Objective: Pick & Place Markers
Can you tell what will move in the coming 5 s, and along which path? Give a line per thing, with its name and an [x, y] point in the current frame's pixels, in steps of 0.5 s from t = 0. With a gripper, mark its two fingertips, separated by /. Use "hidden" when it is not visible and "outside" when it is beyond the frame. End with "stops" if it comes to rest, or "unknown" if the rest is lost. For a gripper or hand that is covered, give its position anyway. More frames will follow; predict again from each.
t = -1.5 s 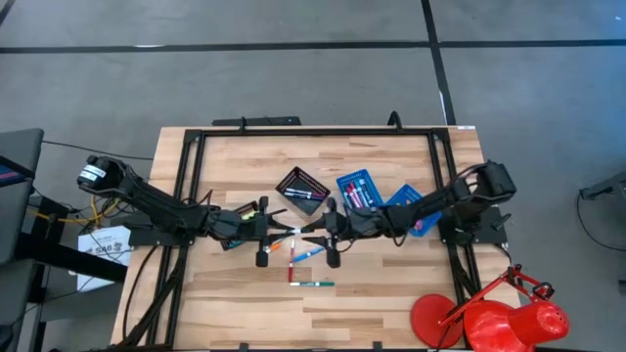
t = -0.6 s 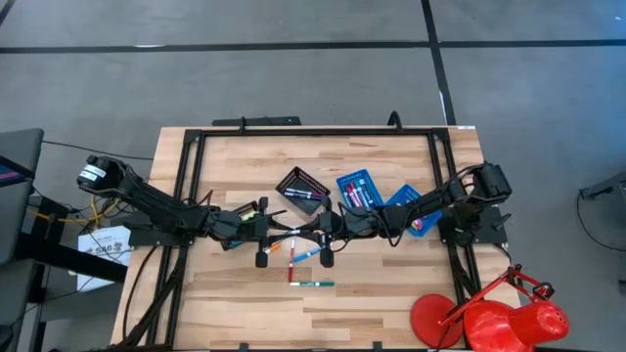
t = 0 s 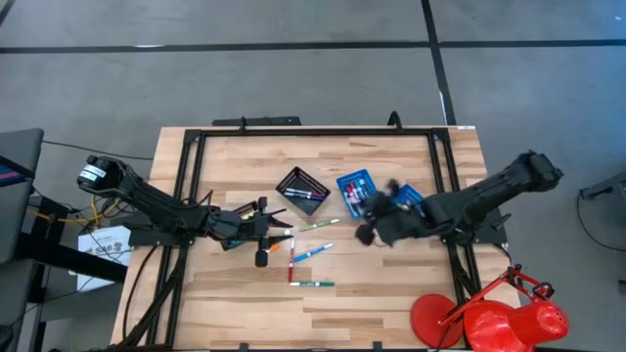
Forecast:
orange-capped marker: [267, 250] [267, 250] [267, 250] [267, 250] [267, 250] [267, 250] [267, 250] [267, 250] [264, 251] [270, 253] [279, 243]
robot's left gripper: [293, 228]/[293, 236] [293, 228]/[293, 236] [293, 228]/[293, 236] [293, 236]/[292, 243] [273, 263]/[273, 269] [271, 270]/[271, 276] [273, 253]/[273, 259] [266, 248]/[267, 254] [264, 250]/[264, 255] [272, 254]/[272, 256] [282, 243]/[283, 246]
robot's right gripper: [352, 204]/[354, 201] [410, 212]/[413, 210] [409, 210]/[413, 208] [397, 214]/[403, 210] [380, 215]/[385, 210] [367, 218]/[372, 212] [367, 218]/[372, 212] [367, 218]/[372, 212] [366, 218]/[371, 212] [347, 226]/[350, 218] [310, 242]/[310, 233]

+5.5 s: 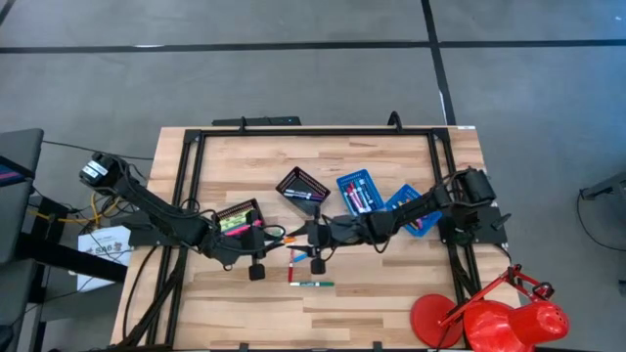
orange-capped marker: [280, 242] [282, 242] [283, 242] [298, 245] [301, 246] [303, 246] [304, 247] [315, 242] [344, 228] [380, 217] [405, 208]
thin red marker: [291, 261] [291, 261] [291, 261] [291, 261] [293, 261] [293, 261] [292, 261] [287, 260] [279, 259] [275, 258] [274, 257]
robot's right gripper: [287, 247]/[287, 238] [288, 245]/[287, 240] [287, 244]/[287, 241] [290, 243]/[290, 242] [301, 243]/[301, 234] [305, 252]/[304, 244] [303, 254]/[303, 247] [302, 253]/[301, 251] [346, 227]/[346, 224] [394, 204]/[396, 202] [402, 206]/[404, 204]

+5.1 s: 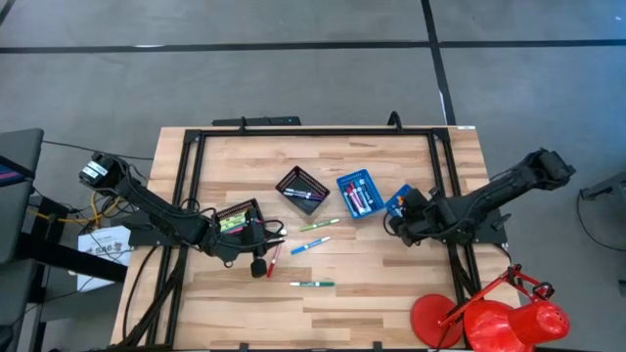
thin red marker: [275, 257] [276, 257] [277, 257] [277, 257] [280, 260] [285, 264] [292, 217] [300, 191] [308, 193] stops
thin blue marker: [310, 245] [311, 245] [311, 245] [311, 245] [317, 249] [323, 254] [336, 260] [351, 264] [364, 267] hidden hidden
robot's left gripper: [284, 237]/[284, 241] [284, 237]/[284, 241] [279, 253]/[279, 256] [281, 273]/[282, 280] [273, 261]/[275, 268] [274, 263]/[275, 266] [284, 226]/[284, 227] [281, 184]/[281, 186] [293, 186]/[292, 191] [292, 174]/[292, 182] [289, 169]/[290, 176]
robot's right gripper: [402, 205]/[405, 203] [399, 206]/[407, 201] [385, 205]/[393, 199] [365, 208]/[370, 201] [364, 208]/[369, 201] [363, 208]/[369, 201] [362, 207]/[368, 201] [362, 207]/[367, 201] [362, 207]/[367, 201] [362, 235]/[366, 231] [386, 272]/[394, 269]

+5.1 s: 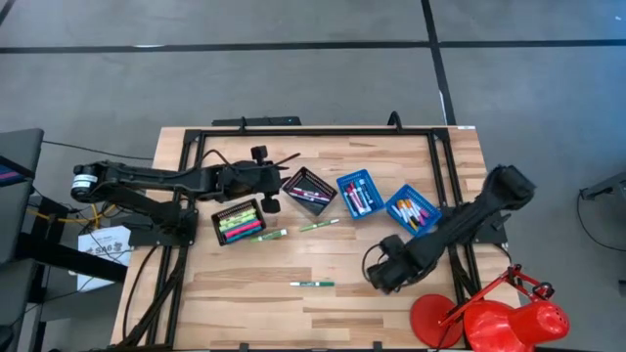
thin dark green marker: [312, 284] [312, 284] [312, 284] [312, 284] [312, 284] [312, 284] [312, 284] [312, 283] [312, 280] [312, 270] [313, 231]
robot's left gripper: [289, 169]/[290, 176] [289, 169]/[290, 176] [289, 171]/[291, 178] [296, 195]/[296, 203] [287, 205]/[287, 212] [285, 207]/[285, 214] [284, 211]/[284, 218] [286, 219]/[286, 226] stops
robot's right gripper: [389, 273]/[396, 269] [389, 280]/[394, 277] [366, 270]/[368, 268] [332, 199]/[333, 198] [314, 195]/[315, 193] [312, 203]/[316, 196] [310, 244]/[311, 234] [318, 293]/[318, 285] [319, 289]/[319, 282] [311, 266]/[312, 264] [312, 195]/[313, 194]

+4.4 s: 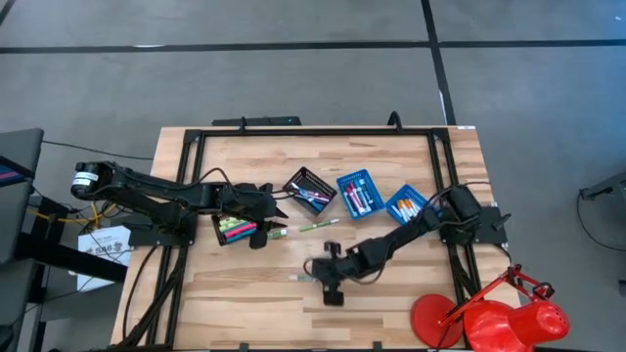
thin dark green marker: [312, 278] [312, 239] [313, 199] [315, 192] [316, 192] [316, 192] [316, 192] [316, 192] [316, 192] hidden hidden
robot's left gripper: [288, 219]/[287, 226] [288, 216]/[287, 224] [288, 215]/[288, 222] [289, 215]/[288, 222] [288, 218]/[288, 225] [290, 218]/[289, 225] [290, 218]/[289, 225] [290, 218]/[289, 225] [290, 218]/[289, 225] [289, 219]/[289, 226] [284, 251]/[282, 258]
robot's right gripper: [316, 277]/[316, 276] [310, 200]/[310, 199] [314, 195]/[316, 193] [309, 204]/[313, 195] [319, 246]/[321, 238] [323, 228]/[325, 221] [324, 227]/[326, 222] [325, 228]/[325, 226] [320, 232]/[320, 231] [319, 191]/[320, 190] [318, 194]/[321, 190]

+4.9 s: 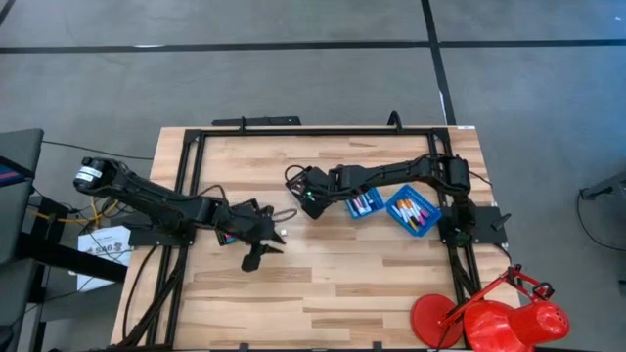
thick light green marker: [270, 236] [270, 235] [269, 234] [270, 232] [275, 226] [281, 220] [284, 219] [287, 220] [291, 218] hidden hidden
robot's left gripper: [285, 244]/[283, 251] [280, 239]/[280, 245] [278, 226]/[278, 232] [276, 231]/[277, 234] [280, 216]/[280, 220] [286, 214]/[286, 219] [293, 216]/[293, 221] stops
robot's right gripper: [319, 193]/[322, 190] [312, 205]/[315, 200] [311, 219]/[314, 213] [305, 237]/[308, 230] [338, 211]/[341, 203] [305, 225]/[306, 217] [278, 224]/[279, 216] [274, 227]/[275, 216] [275, 223]/[276, 219] [303, 203]/[304, 200] [362, 197]/[365, 195]

